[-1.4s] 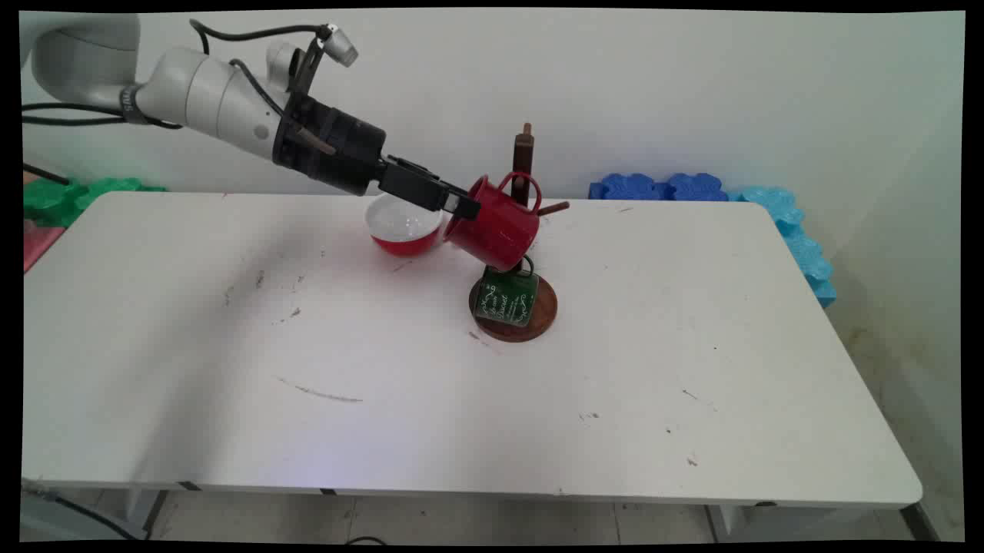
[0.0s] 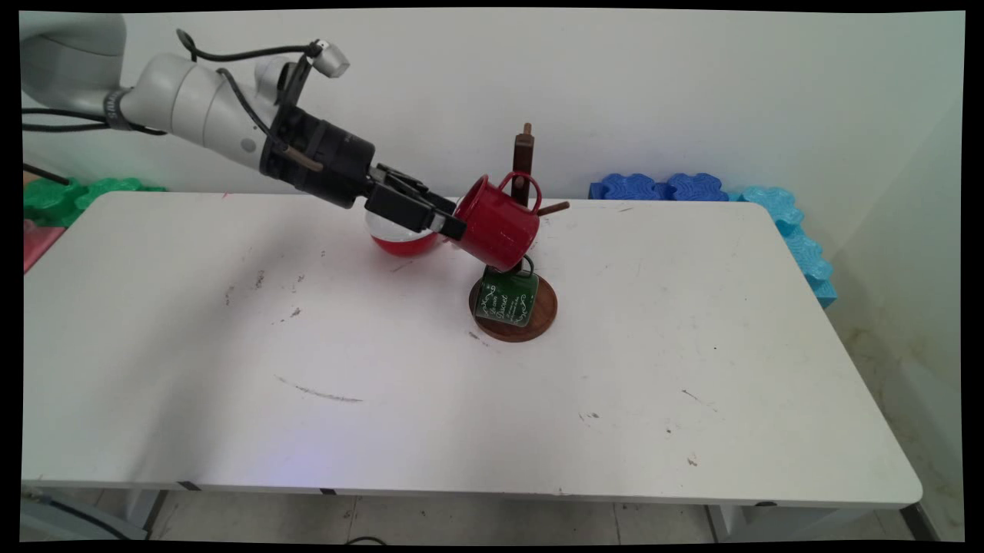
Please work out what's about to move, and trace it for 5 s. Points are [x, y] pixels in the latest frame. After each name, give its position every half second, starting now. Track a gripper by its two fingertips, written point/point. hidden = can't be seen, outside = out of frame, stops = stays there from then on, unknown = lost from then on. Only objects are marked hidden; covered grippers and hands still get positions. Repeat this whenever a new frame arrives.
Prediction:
red mug: [495, 223] [495, 223] [495, 223] [495, 222] [497, 211] [499, 212] [496, 211] [493, 210] [488, 211] [479, 217] [463, 227]
robot gripper: [463, 232]/[463, 212] [471, 236]/[472, 210] [480, 235]/[478, 209] [491, 229]/[486, 219] [494, 224]/[489, 217] [496, 224]/[492, 216] [494, 223]/[489, 215] [491, 221]/[486, 213] [485, 221]/[481, 214] [472, 227]/[469, 220] [455, 239]/[452, 230]

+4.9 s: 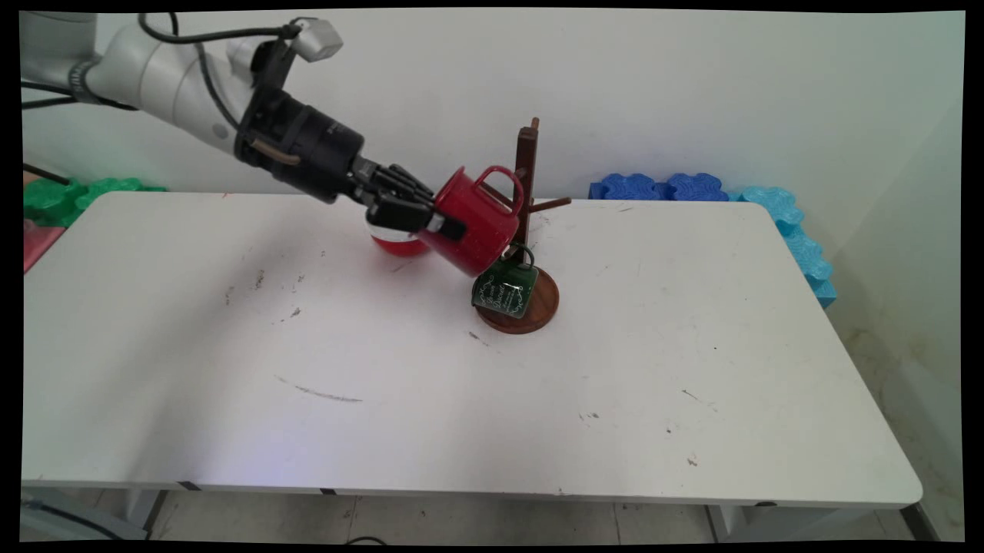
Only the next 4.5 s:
red mug: [472, 221] [440, 240] [407, 255] [375, 264] [352, 267] [346, 263] [346, 258] [348, 259] [350, 263] [352, 268]
robot gripper: [463, 232]/[460, 224] [431, 254]/[428, 246] [395, 272]/[395, 263] [362, 283]/[364, 274] [339, 289]/[344, 280] [333, 287]/[338, 278] [335, 283]/[339, 273] [339, 283]/[342, 274] [340, 287]/[343, 278] [341, 291]/[344, 282]

